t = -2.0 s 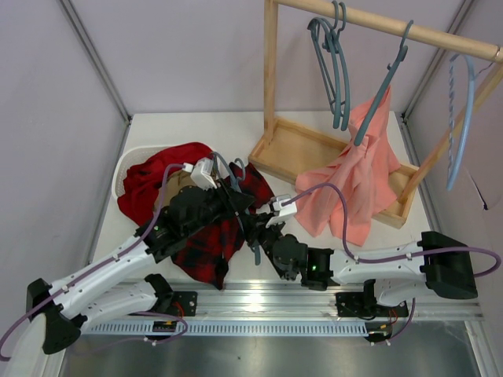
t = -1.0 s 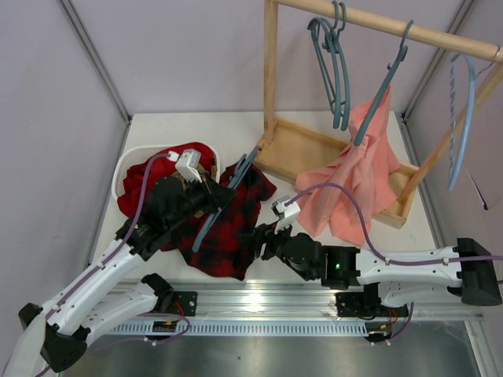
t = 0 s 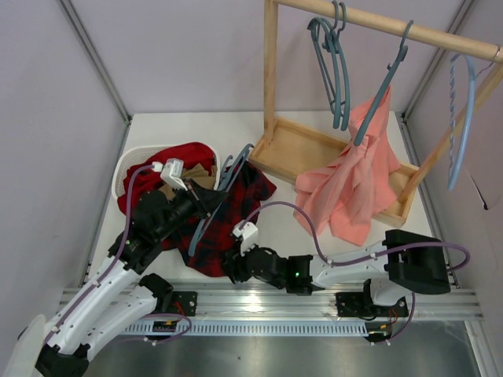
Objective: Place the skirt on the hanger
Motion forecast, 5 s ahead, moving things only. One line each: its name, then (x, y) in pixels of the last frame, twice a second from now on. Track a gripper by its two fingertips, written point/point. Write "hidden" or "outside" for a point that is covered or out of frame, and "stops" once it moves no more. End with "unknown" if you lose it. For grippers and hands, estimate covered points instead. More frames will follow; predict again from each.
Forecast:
blue-grey plastic hanger: (219, 196) (208, 202) (205, 204) (206, 203) (206, 203) (207, 202) (210, 200) (208, 204) (207, 208) stops
robot's left gripper: (224, 192)/(225, 192) (211, 198)/(213, 198) (212, 197)/(213, 197) (213, 197)/(214, 197) (212, 197)/(214, 197) (215, 197)/(216, 197) (216, 196)/(217, 195) (214, 201)/(215, 201) (213, 203)/(214, 203) stops
robot's right gripper: (221, 266)/(232, 258) (192, 272)/(209, 257) (205, 265)/(223, 251) (213, 280)/(224, 263) (211, 271)/(211, 270) (208, 253)/(208, 253) (211, 250)/(211, 250) (204, 256)/(204, 256) (199, 258)/(199, 258) (213, 264)/(221, 251) (219, 273)/(227, 260)

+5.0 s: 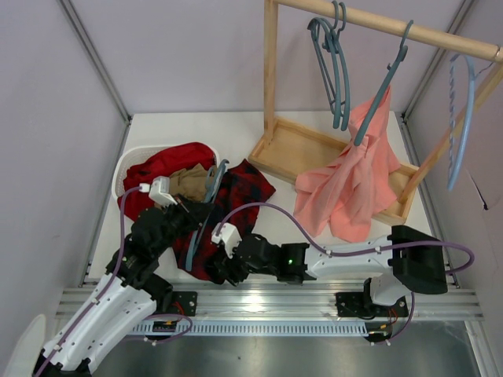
blue-grey plastic hanger: (204, 210) (204, 210) (205, 210) (207, 207) (210, 204) (213, 199) (217, 195) (221, 196) (225, 201) (225, 202) (219, 204)
robot's left gripper: (211, 204)/(212, 204) (211, 204)/(212, 204) (211, 204)/(212, 204) (211, 204)/(212, 203) (213, 202)/(214, 202) (220, 195)/(221, 195) (220, 189)/(221, 189) (223, 192)/(224, 192) (229, 196)/(230, 196) (230, 199)/(231, 198) (222, 201)/(223, 201)
robot's right gripper: (218, 273)/(226, 260) (214, 275)/(221, 261) (218, 280)/(226, 262) (219, 277)/(227, 259) (226, 264)/(226, 264) (220, 246)/(220, 246) (219, 250)/(219, 250) (222, 245)/(222, 245) (222, 248)/(222, 248) (219, 245)/(219, 245) (219, 244)/(219, 244)

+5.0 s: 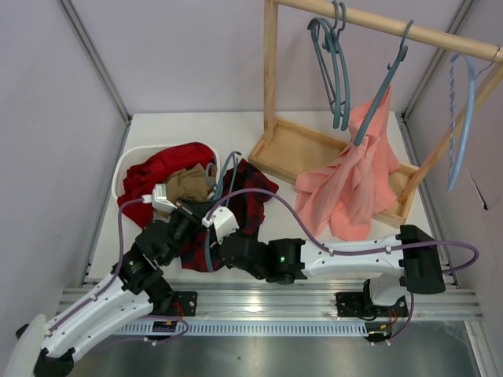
red and black plaid skirt: (223, 218) (222, 220) (222, 221) (222, 224) (222, 226) (222, 225) (222, 226) (221, 228) (221, 230) (220, 233) (219, 234)
robot's left gripper: (222, 201)/(223, 201) (215, 201)/(216, 201) (216, 199)/(217, 198) (225, 196)/(225, 195) (234, 195)/(234, 194) (234, 199)/(235, 199) (223, 199)/(224, 198) (217, 194)/(218, 193) (229, 193)/(230, 192) stops
robot's right gripper: (219, 244)/(219, 244) (224, 248)/(224, 248) (225, 250)/(225, 250) (224, 250)/(224, 250) (218, 251)/(218, 251) (222, 244)/(222, 244) (226, 246)/(226, 246) (228, 250)/(228, 250) (227, 251)/(227, 251) (223, 256)/(223, 256) (217, 261)/(217, 261)

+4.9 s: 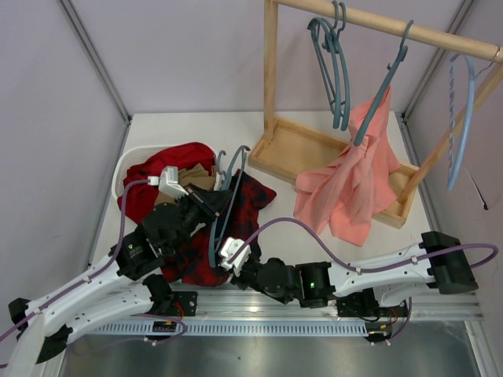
red and black plaid skirt: (219, 234) (219, 235) (219, 237) (219, 237) (218, 236) (218, 236) (220, 230) (221, 213) (221, 200) (229, 200) (232, 200)
blue-grey plastic hanger: (224, 200) (225, 206) (227, 207) (225, 205) (221, 205) (221, 203) (218, 187) (205, 161) (203, 138) (219, 128) (219, 130)
robot's left gripper: (229, 192)/(230, 191) (231, 200)/(231, 199) (234, 201)/(235, 200) (230, 199)/(231, 199) (226, 200)/(226, 199) (225, 197)/(226, 197) (221, 180)/(222, 179) (199, 145)/(200, 145) (209, 130)/(211, 130) (228, 120)/(230, 120) (224, 126)/(225, 126)
robot's right gripper: (217, 261)/(217, 261) (218, 255)/(218, 255) (218, 249)/(218, 249) (219, 247)/(219, 247) (222, 242)/(222, 242) (218, 248)/(225, 241) (227, 242)/(248, 224) (264, 194)/(291, 185) (246, 193)/(277, 179) (265, 158)/(300, 150) (303, 68)/(342, 72)

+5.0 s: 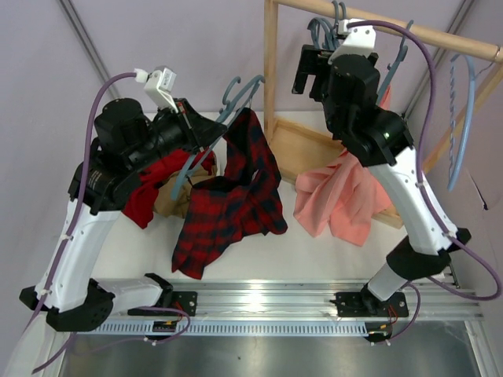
red and black plaid skirt: (232, 200) (229, 200) (229, 200) (229, 200) (229, 200) (228, 200) (227, 201) (222, 208) (217, 218) (227, 215) (243, 208)
blue-grey plastic hanger: (219, 130) (208, 137) (211, 137) (209, 137) (207, 137) (203, 137) (197, 139) (181, 154) (179, 177) (200, 169) (227, 150)
blue-grey plastic hanger: (328, 63) (325, 60) (320, 61) (312, 58) (305, 54) (294, 51) (281, 52) (283, 55) (298, 56) stops
blue-grey plastic hanger: (336, 64) (334, 62) (333, 64) (329, 63) (325, 62) (312, 59) (300, 58) (302, 60) (314, 59) (311, 59) (305, 60)
robot's left gripper: (224, 126)/(225, 126) (213, 134)/(214, 134) (216, 133)/(217, 133) (217, 131)/(219, 131) (214, 131)/(215, 132) (209, 133)/(210, 133) (204, 133)/(205, 133) (187, 150)/(189, 150) (179, 178)/(180, 179) (191, 189)/(191, 190) (214, 157)/(215, 158)
robot's right gripper: (303, 68)/(342, 72) (310, 66)/(347, 66) (315, 58)/(353, 56) (323, 63)/(355, 64) (311, 56)/(334, 57) (292, 59)/(312, 57) (279, 57)/(300, 53) (287, 67)/(319, 66) (295, 89)/(329, 88) (328, 115)/(361, 120) (343, 116)/(376, 124)

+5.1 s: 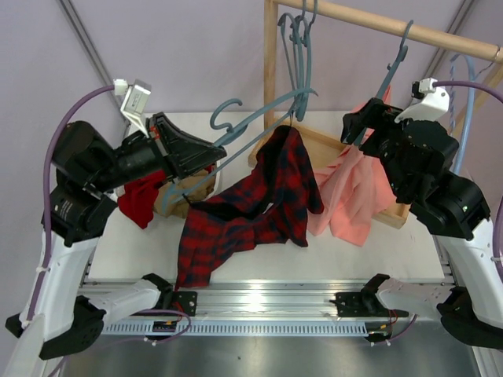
red and black plaid skirt: (248, 206) (261, 200) (272, 207) (284, 199) (278, 181) (268, 162) (278, 158) (283, 155) stops
blue-grey plastic hanger: (234, 145) (254, 128) (277, 138) (296, 120) (283, 98) (279, 83) (286, 77) (292, 74) (297, 76) (301, 78) (303, 79)
blue-grey plastic hanger: (294, 57) (307, 57) (301, 57) (303, 57) (301, 53) (298, 46) (295, 52) (294, 55) stops
blue-grey plastic hanger: (303, 60) (320, 58) (313, 59) (312, 59) (310, 56) (310, 50) (306, 56) stops
robot's left gripper: (225, 149)/(225, 150) (249, 127)/(250, 128) (274, 139)/(275, 139) (307, 117)/(308, 117) (276, 83)/(277, 83) (286, 71)/(287, 71) (295, 67)/(297, 67) (298, 68)/(300, 68) (307, 71)/(308, 71) stops
robot's right gripper: (348, 115)/(381, 124) (367, 120)/(395, 130) (376, 121)/(404, 130) (374, 121)/(403, 130) (367, 121)/(396, 129) (354, 133)/(382, 140) (344, 122)/(372, 126) (310, 74)/(334, 76) (297, 58)/(318, 63) (301, 51)/(317, 56) (305, 51)/(311, 53)

